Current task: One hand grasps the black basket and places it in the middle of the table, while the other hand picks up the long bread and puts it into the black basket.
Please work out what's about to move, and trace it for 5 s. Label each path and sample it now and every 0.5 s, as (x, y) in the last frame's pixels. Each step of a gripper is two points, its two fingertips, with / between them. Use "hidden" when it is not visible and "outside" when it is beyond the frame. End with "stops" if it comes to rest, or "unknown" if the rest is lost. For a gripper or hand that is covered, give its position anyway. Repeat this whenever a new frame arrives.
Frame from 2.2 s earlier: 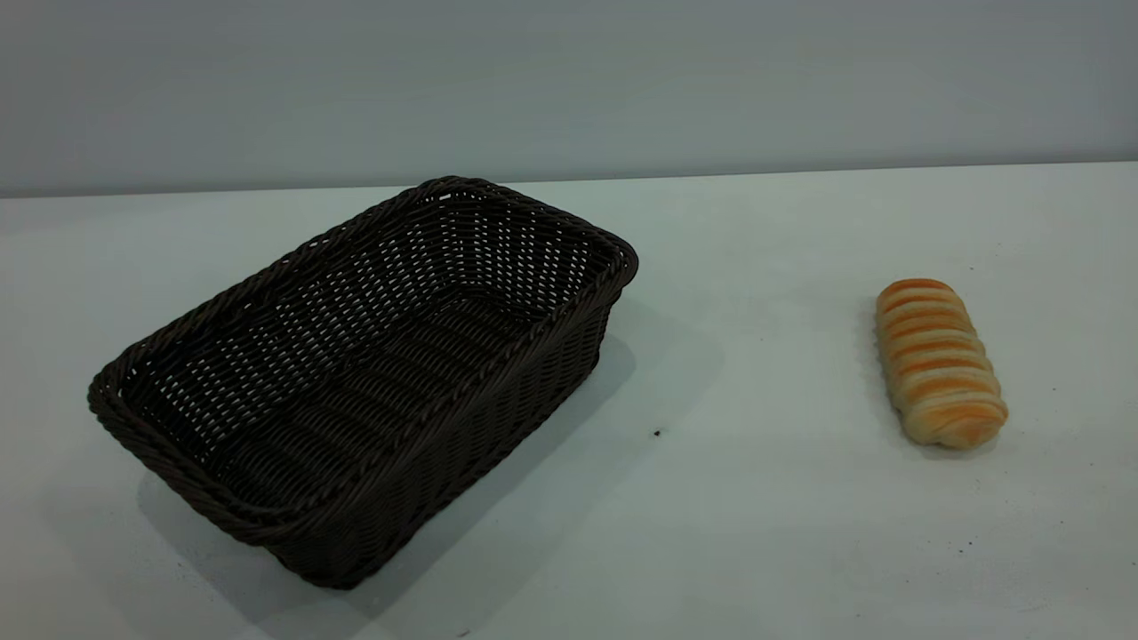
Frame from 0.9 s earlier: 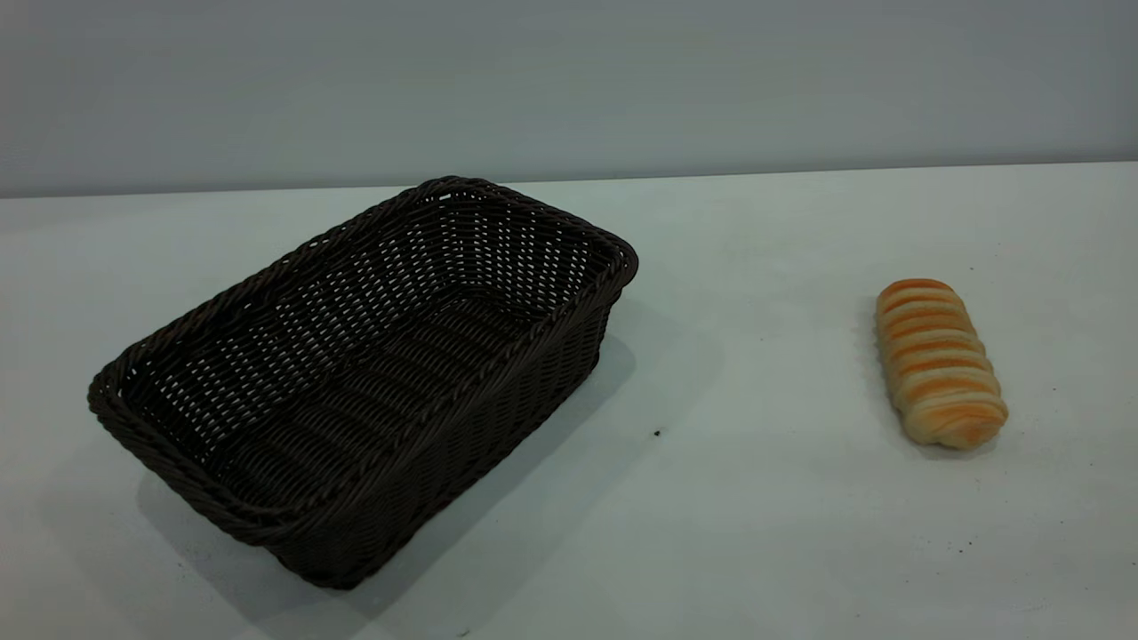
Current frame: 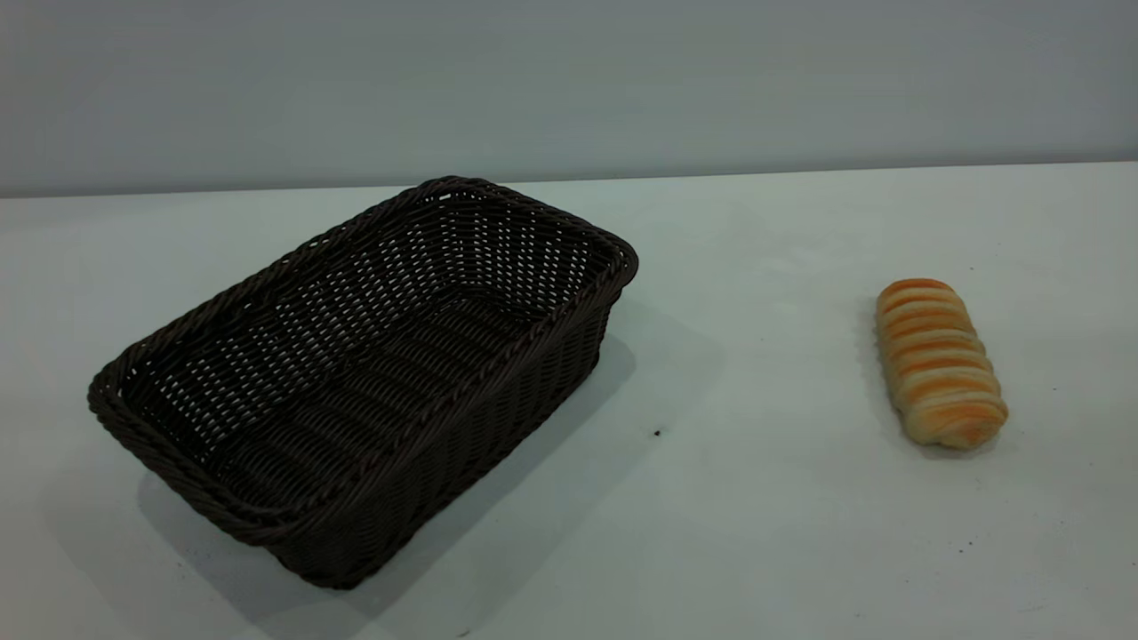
black wicker basket: (363, 377) (363, 377) (363, 377) (363, 377) (425, 379) (496, 376) (532, 356) stops
robot's left gripper: outside outside (61, 401)/(161, 363) (107, 444)/(201, 400) (205, 479)/(250, 454) (276, 403)/(294, 395) (343, 351)/(359, 348) (312, 363)/(369, 355) (262, 167)/(340, 154) outside outside
robot's right gripper: outside outside outside outside outside outside outside outside outside (1118, 143)/outside (995, 282)/(1042, 286)

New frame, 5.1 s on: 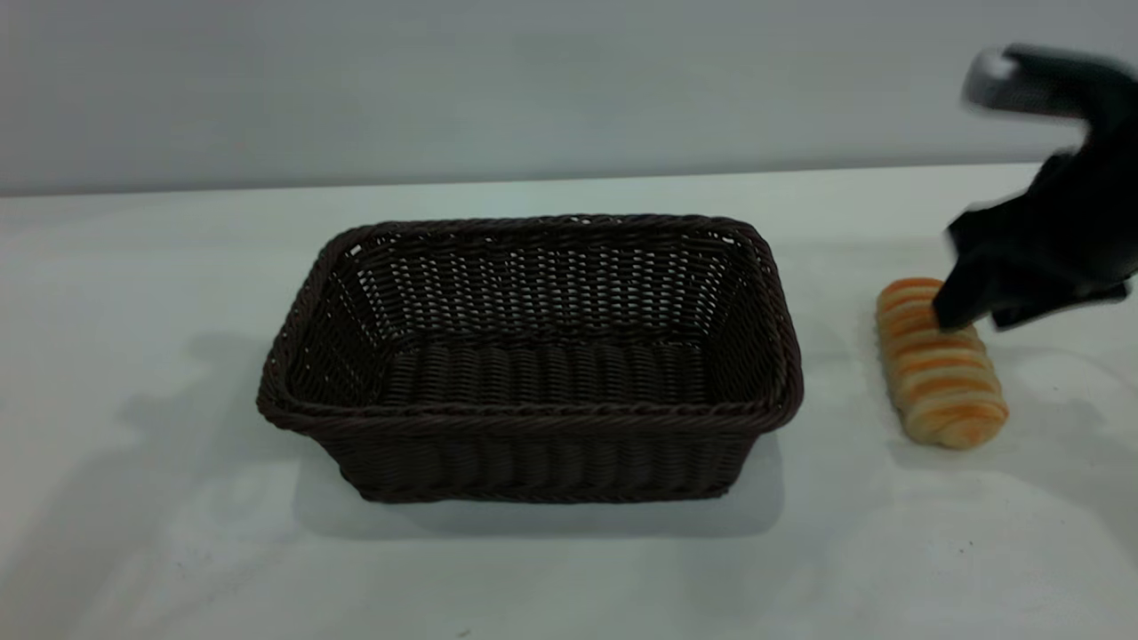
long striped bread: (939, 363) (837, 362) (735, 362) (634, 361) (624, 364) stops
robot's right gripper: (956, 313)/(1001, 313) (958, 382)/(968, 382) (797, 155)/(801, 155) (676, 235)/(711, 233) (1086, 200)/outside outside outside outside stops

